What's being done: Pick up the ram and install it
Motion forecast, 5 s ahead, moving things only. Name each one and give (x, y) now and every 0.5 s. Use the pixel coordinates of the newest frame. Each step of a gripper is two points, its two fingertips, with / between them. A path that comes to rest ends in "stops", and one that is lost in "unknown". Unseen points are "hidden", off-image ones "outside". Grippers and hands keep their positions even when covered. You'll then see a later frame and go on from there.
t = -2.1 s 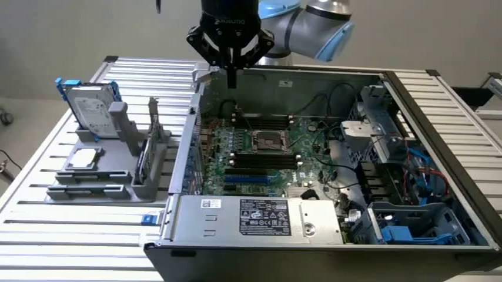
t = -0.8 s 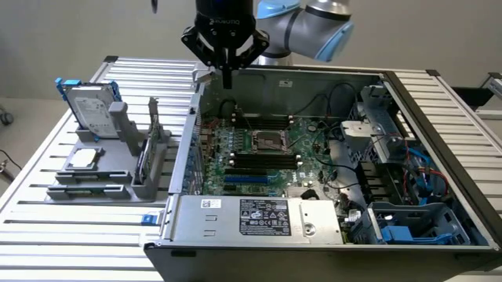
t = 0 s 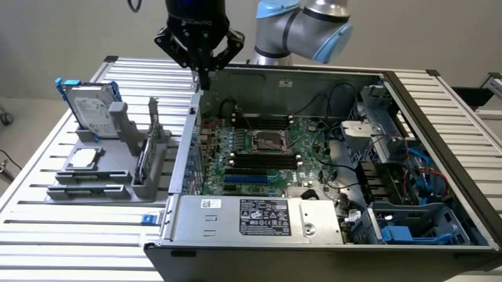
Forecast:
gripper: (205, 86)/(205, 86) (191, 87)/(191, 87) (177, 88)/(177, 88) (163, 88)/(163, 88) (149, 89)/(148, 89) (134, 90)/(134, 90) (119, 92)/(119, 92) (103, 93)/(103, 93) (87, 96)/(87, 96) (71, 99)/(71, 99) (57, 102)/(56, 102)

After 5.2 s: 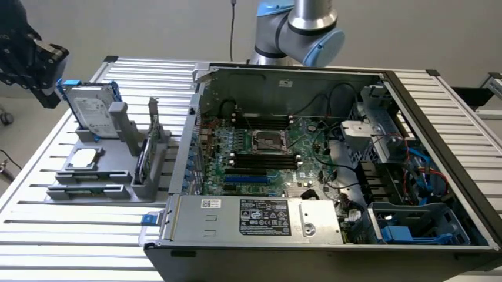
gripper: (53, 103)/(52, 103) (50, 104)/(49, 104) (50, 104)/(49, 104) (50, 104)/(49, 104) (49, 104)/(49, 104) (50, 106)/(50, 106) (51, 108)/(51, 108) (52, 110)/(52, 110) (53, 112)/(52, 112) (54, 114)/(53, 114) (55, 116)/(54, 116)

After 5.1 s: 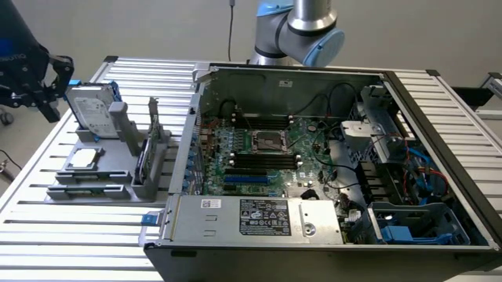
gripper: (55, 117)/(54, 117) (55, 119)/(55, 119) (56, 121)/(56, 121) (57, 123)/(56, 123) (57, 125)/(57, 125) (58, 126)/(58, 127) (59, 128)/(58, 129) (59, 130)/(59, 130) (60, 132)/(59, 132) stops

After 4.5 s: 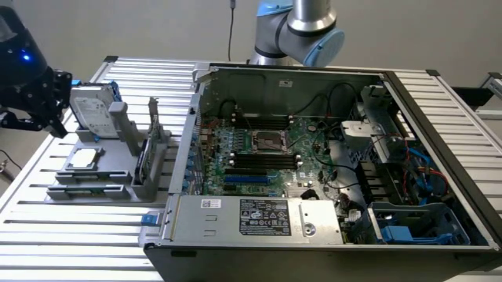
gripper: (60, 134)/(60, 134) (60, 135)/(60, 135) (60, 137)/(60, 137) (59, 139)/(59, 140) (61, 139)/(56, 146) (64, 139)/(55, 153) (65, 143)/(56, 158) (65, 149)/(57, 164) (67, 154)/(59, 169) (69, 158)/(61, 173) (71, 161)/(64, 176)

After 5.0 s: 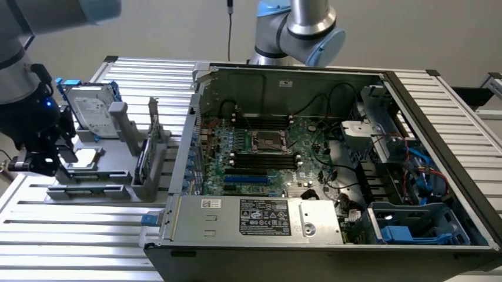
gripper: (71, 161)/(64, 176) (74, 165)/(67, 180) (76, 168)/(69, 183) (79, 171)/(72, 186) (81, 174)/(75, 189) (84, 177)/(77, 191) (86, 179)/(80, 194) (88, 182)/(82, 197) (89, 183)/(83, 198) stops

